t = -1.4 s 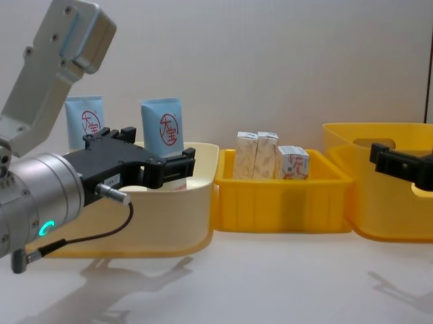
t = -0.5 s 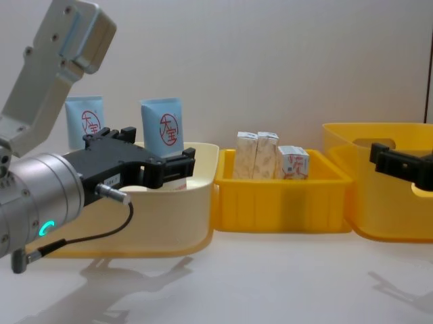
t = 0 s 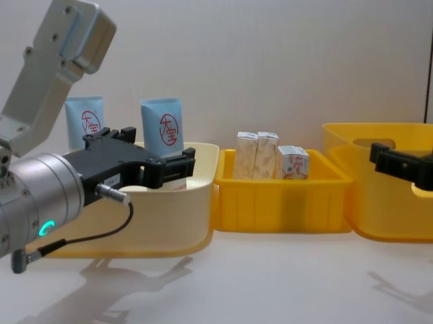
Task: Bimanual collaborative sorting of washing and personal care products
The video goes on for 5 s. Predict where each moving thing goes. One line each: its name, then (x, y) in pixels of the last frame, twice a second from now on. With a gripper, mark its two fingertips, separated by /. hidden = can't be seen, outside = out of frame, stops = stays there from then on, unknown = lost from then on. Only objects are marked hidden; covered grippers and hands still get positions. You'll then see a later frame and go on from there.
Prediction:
red-patterned white tissue pack: (292, 184) (292, 184) (292, 184) (292, 184) (292, 184) (292, 184) (292, 184) (292, 184) (292, 184) (288, 158) (285, 133)
right gripper: (373, 153)/(432, 155) (328, 140)/(393, 140) (283, 126)/(353, 125) (246, 121)/(319, 118) (249, 139)/(318, 137) (252, 142)/(319, 139) (258, 150)/(325, 147) (265, 155)/(320, 153) (273, 158)/(309, 157) (271, 133)/(305, 132) (270, 109)/(301, 107)

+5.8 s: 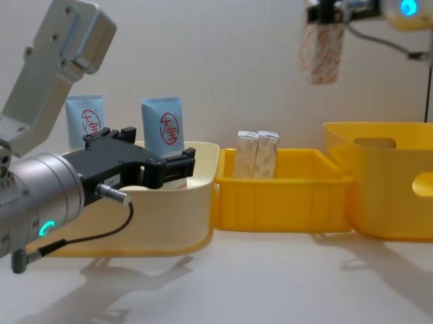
red-patterned white tissue pack: (321, 42) (374, 38) (390, 60) (390, 110) (401, 177) (411, 199) stops
left gripper: (131, 134)/(191, 160) (131, 134)/(191, 160) (131, 134)/(191, 160) (131, 134)/(191, 160) (131, 132)/(191, 158) (131, 128)/(191, 153) (131, 130)/(189, 154) (131, 132)/(187, 154) (135, 136)/(189, 157) (140, 142)/(192, 161) (155, 149)/(185, 162)
right gripper: (309, 15)/(339, 13) (365, 16)/(394, 15) (381, 38)/(411, 36) (374, 51)/(415, 48) (367, 55)/(429, 51) (363, 57)/(432, 52) stops

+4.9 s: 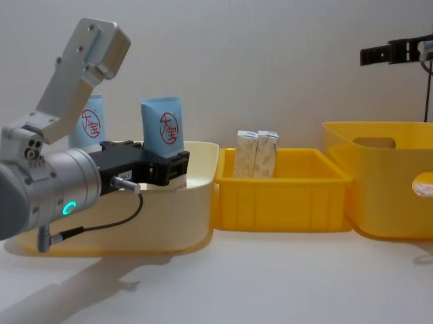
blue and white cleanser tube: (166, 169) (166, 169) (166, 169) (166, 169) (169, 148) (171, 124) (175, 88) (178, 47) (180, 29) (181, 11) (183, 3)
left gripper: (154, 148)/(185, 162) (160, 151)/(180, 161) (160, 151)/(180, 161) (160, 151)/(180, 161) (162, 131)/(182, 139) (165, 108)/(185, 115) (168, 72)/(189, 78) (171, 32)/(192, 36) (172, 20)/(193, 22) (173, 7)/(194, 8) (175, 0)/(195, 0)
right gripper: (363, 57)/(432, 53) (363, 57)/(432, 53) (363, 57)/(432, 53) (363, 57)/(432, 53) (363, 57)/(432, 53) (363, 57)/(432, 53) (354, 56)/(417, 51) (333, 53)/(381, 49) (303, 52)/(341, 49) (273, 51)/(302, 49) (243, 52)/(267, 49)

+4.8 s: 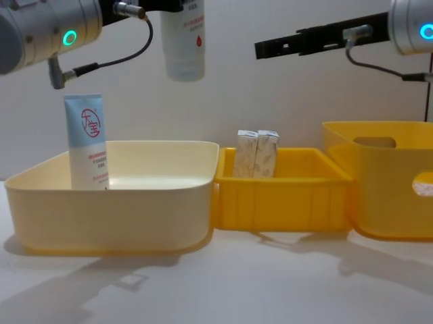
blue and white cleanser tube: (182, 1) (183, 4) (185, 7) (190, 7) (195, 8) (197, 9) (195, 13) (193, 14) stops
left gripper: (174, 0)/(195, 0) (175, 0)/(196, 0) (177, 0)/(198, 0) (182, 0)/(203, 0) (187, 0)/(207, 0) (189, 0)/(209, 0) (189, 0)/(210, 0) (189, 0)/(210, 0) (189, 0)/(210, 0) (189, 0)/(210, 0) (176, 0)/(221, 0)
right gripper: (257, 51)/(281, 49) (227, 53)/(251, 50) (197, 55)/(221, 52) (187, 57)/(211, 53) (180, 60)/(204, 54) (166, 61)/(181, 57) (158, 58)/(173, 55) (156, 56)/(171, 53) stops

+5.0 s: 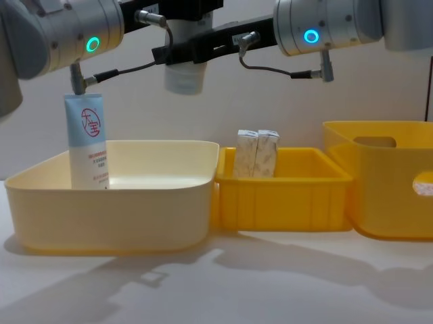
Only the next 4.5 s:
red-patterned white tissue pack: (411, 199) (411, 199) (411, 199) (411, 199) (411, 199) (411, 199) (412, 199) (418, 198) (424, 196) (428, 195)
blue and white cleanser tube: (190, 15) (203, 6) (272, 2) (329, 0) (369, 0) (388, 7) (378, 20) hidden hidden hidden
left gripper: (176, 0)/(221, 0) (164, 0)/(231, 0) stops
right gripper: (154, 56)/(170, 53) (168, 48)/(184, 45) (238, 26)/(255, 23) (295, 17)/(313, 14) (335, 27)/(354, 24) (354, 41)/(373, 39) (343, 60)/(366, 57) (346, 62)/(380, 57) (349, 64)/(395, 57) (352, 66)/(407, 57)

